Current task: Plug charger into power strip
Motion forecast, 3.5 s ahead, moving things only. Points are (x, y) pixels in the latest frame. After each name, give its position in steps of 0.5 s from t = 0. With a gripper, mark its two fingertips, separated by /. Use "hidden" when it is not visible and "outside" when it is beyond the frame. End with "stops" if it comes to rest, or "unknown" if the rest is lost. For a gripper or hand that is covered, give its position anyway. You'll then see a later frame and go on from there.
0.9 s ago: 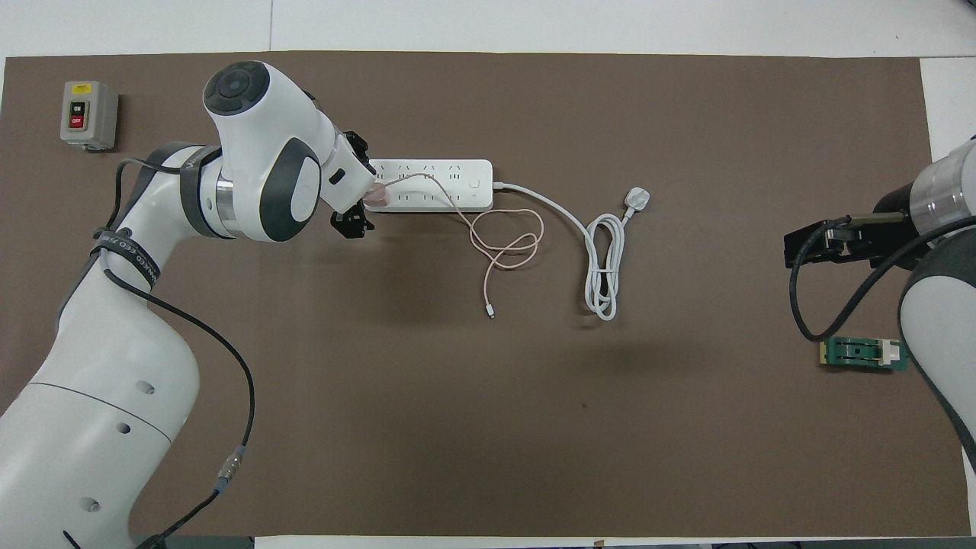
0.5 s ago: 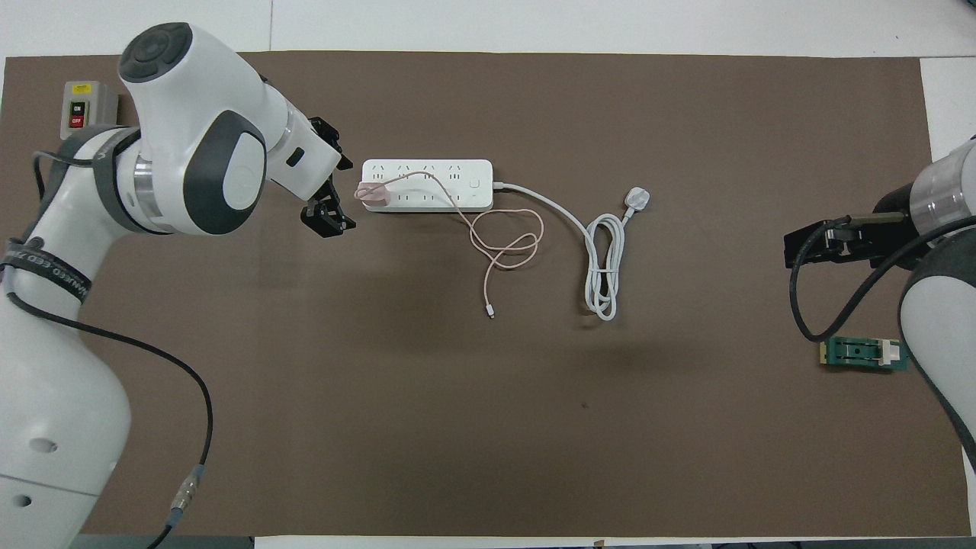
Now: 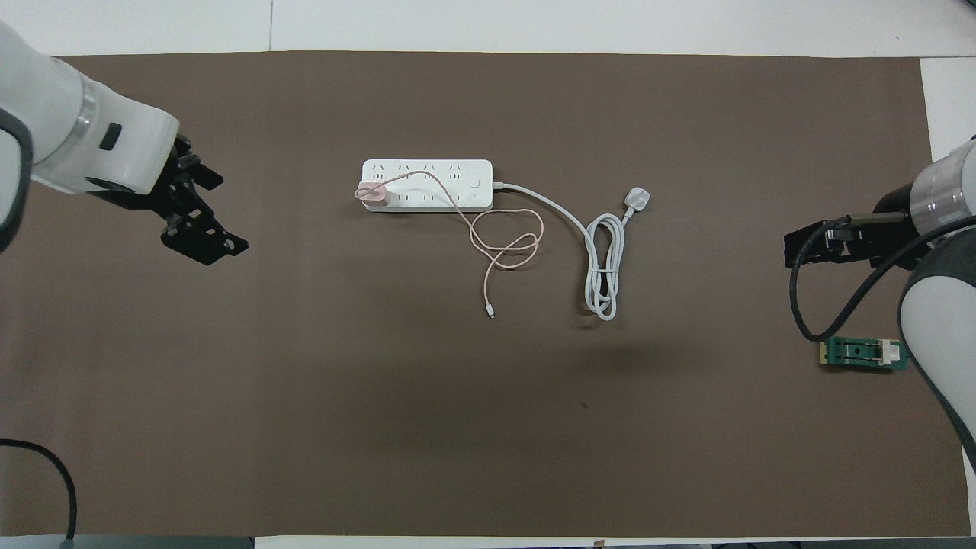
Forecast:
robot's left gripper: (238, 246)/(213, 186) (121, 262)/(52, 234) (37, 265)/outside (51, 269)/outside (54, 263)/outside (77, 252)/outside (90, 250)/(5, 258) (91, 249)/(7, 258)

